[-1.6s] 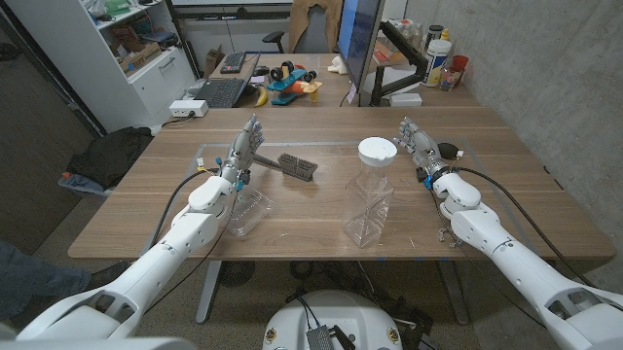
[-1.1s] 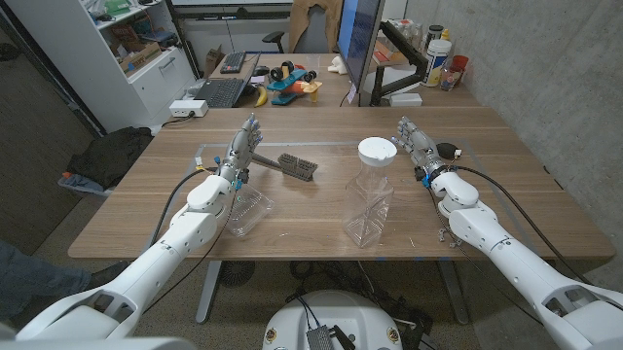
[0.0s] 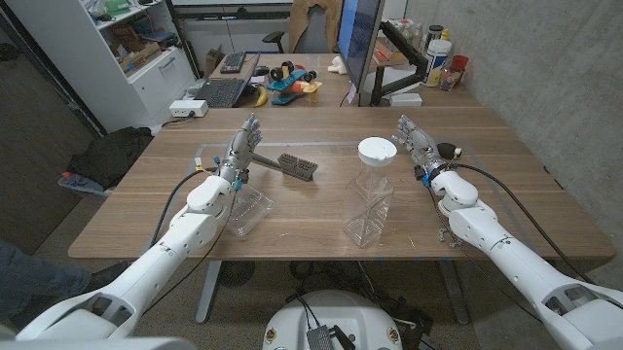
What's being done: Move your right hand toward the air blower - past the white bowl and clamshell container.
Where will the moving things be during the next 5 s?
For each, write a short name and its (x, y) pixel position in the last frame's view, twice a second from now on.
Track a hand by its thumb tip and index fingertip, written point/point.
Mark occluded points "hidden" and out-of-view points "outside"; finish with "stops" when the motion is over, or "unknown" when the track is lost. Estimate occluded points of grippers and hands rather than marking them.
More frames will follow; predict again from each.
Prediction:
right robot hand: (392, 137)/(403, 116) (392, 135)/(401, 113) (392, 132)/(399, 111) (394, 129)/(399, 109) (396, 127)/(399, 107) (399, 124)/(399, 106) (400, 118)/(400, 106) (400, 111)/(402, 105) (398, 109)/(405, 104) (397, 109)/(407, 103) (398, 110)/(410, 104)

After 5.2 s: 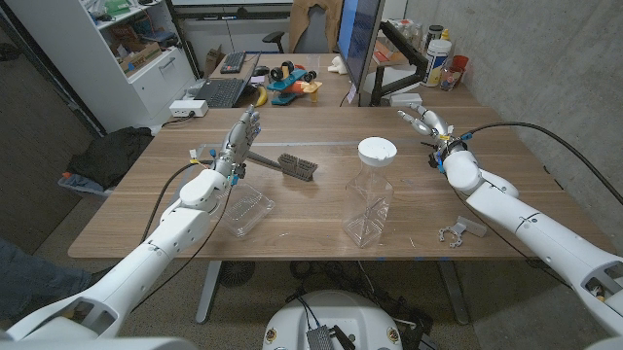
right robot hand: (398, 112)/(411, 104) (401, 112)/(414, 104) (404, 113)/(416, 104) (407, 114)/(419, 104) (412, 115)/(424, 105) (417, 116)/(428, 107) (420, 119)/(434, 110) (422, 122)/(436, 112) (423, 127)/(438, 115) (423, 132)/(438, 119) (422, 135)/(438, 122)

